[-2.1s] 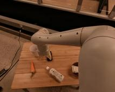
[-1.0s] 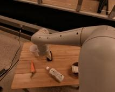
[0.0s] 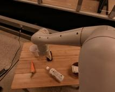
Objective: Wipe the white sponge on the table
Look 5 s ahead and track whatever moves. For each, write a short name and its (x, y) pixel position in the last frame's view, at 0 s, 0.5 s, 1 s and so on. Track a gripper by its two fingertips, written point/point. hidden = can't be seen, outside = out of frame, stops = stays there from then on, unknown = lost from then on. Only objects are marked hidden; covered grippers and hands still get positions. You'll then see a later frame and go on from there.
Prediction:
robot's right gripper: (40, 60)/(51, 59) (42, 60)/(53, 59) (47, 59)/(58, 58) (54, 60)/(65, 60) (61, 63)/(72, 63) (67, 66)/(78, 67) (70, 68)/(81, 70) (70, 69)/(81, 71) (71, 69)/(80, 71) (74, 70)/(76, 70) (73, 69)/(74, 69)

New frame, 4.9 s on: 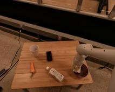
white sponge: (77, 69) (75, 69) (75, 69) (74, 68) (76, 69) stops
dark purple bowl: (80, 70) (79, 69) (78, 69) (78, 69) stops
robot's right gripper: (73, 69)/(74, 69) (72, 69)/(73, 69) (69, 69)/(75, 70) (66, 67)/(77, 69) (66, 67)/(77, 69) (66, 66)/(78, 69) (69, 65)/(81, 69) (70, 67)/(83, 70) (69, 68)/(81, 68) (69, 66)/(82, 68) (70, 67)/(83, 70)

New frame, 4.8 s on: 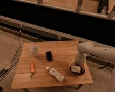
robot's right gripper: (70, 66)/(82, 69) (72, 68)/(81, 70) (72, 69)/(81, 71) (71, 69)/(80, 71) (70, 69)/(79, 70) (69, 70)/(78, 71) (69, 70)/(78, 71) (69, 70)/(78, 71) (71, 70)/(77, 71) (73, 70)/(74, 70) (74, 69)/(74, 69)

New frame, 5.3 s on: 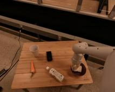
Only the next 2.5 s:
white sponge: (77, 68) (77, 66) (72, 63) (66, 59) (64, 59) hidden
robot's right gripper: (74, 69)/(74, 69) (73, 67)/(74, 67) (67, 63)/(68, 63) (63, 61)/(63, 61) (61, 61)/(62, 61) (62, 62)/(63, 62)

